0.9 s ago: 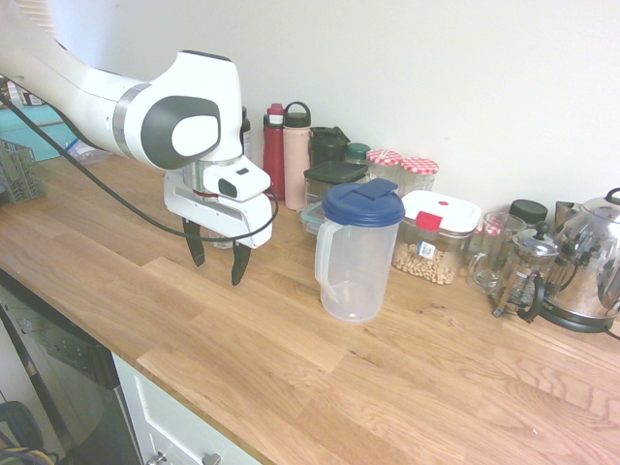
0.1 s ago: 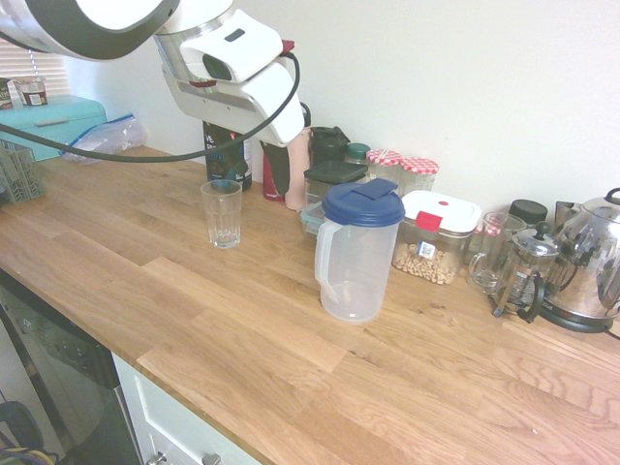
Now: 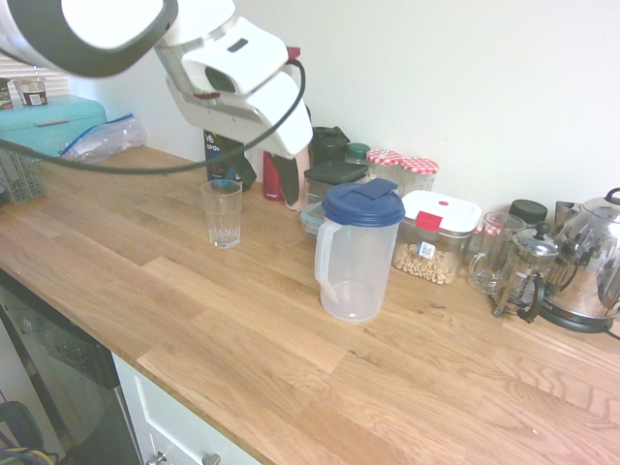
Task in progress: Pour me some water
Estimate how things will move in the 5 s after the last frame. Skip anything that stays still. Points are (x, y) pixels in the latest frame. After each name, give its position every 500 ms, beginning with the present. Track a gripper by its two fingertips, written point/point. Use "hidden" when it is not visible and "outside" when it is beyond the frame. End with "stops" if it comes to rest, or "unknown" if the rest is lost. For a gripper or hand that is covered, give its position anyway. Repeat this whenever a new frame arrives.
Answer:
clear plastic pitcher with blue lid: (358, 250) (358, 250) (358, 250) (358, 250) (359, 250) (354, 246) (335, 235) (293, 214) (241, 195) (229, 194) (241, 195)
gripper: (290, 190)/(251, 174) (318, 241)/(276, 219) (337, 259)/(295, 240) (356, 249)/(315, 232) (349, 250)/(320, 238) (339, 247)/(328, 242) (334, 248)/(331, 246) (269, 196)/(264, 194) (212, 163)/(207, 163) (228, 169)/(223, 170) (237, 151)/(233, 152)

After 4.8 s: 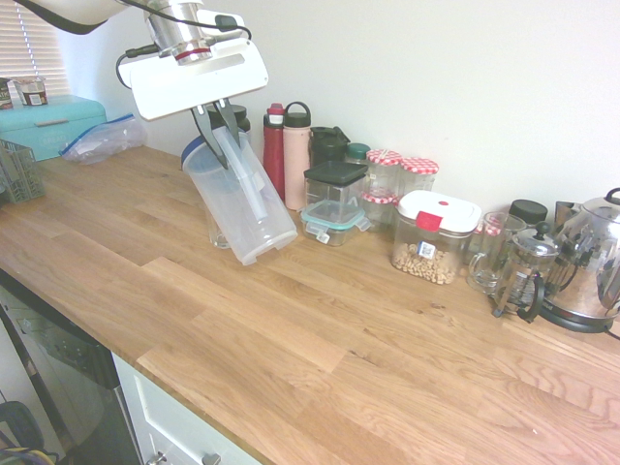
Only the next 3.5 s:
clear plastic pitcher with blue lid: (237, 196) (248, 194) (258, 192) (262, 172) (267, 151) (285, 156) (337, 210) (360, 220)
gripper: (235, 159)/(231, 160) (247, 148)/(244, 150) (250, 151)/(246, 153) (246, 152)/(243, 154) (236, 116)/(232, 117) (282, 122)/(277, 123) (317, 191)/(312, 191) (338, 216)/(334, 215)

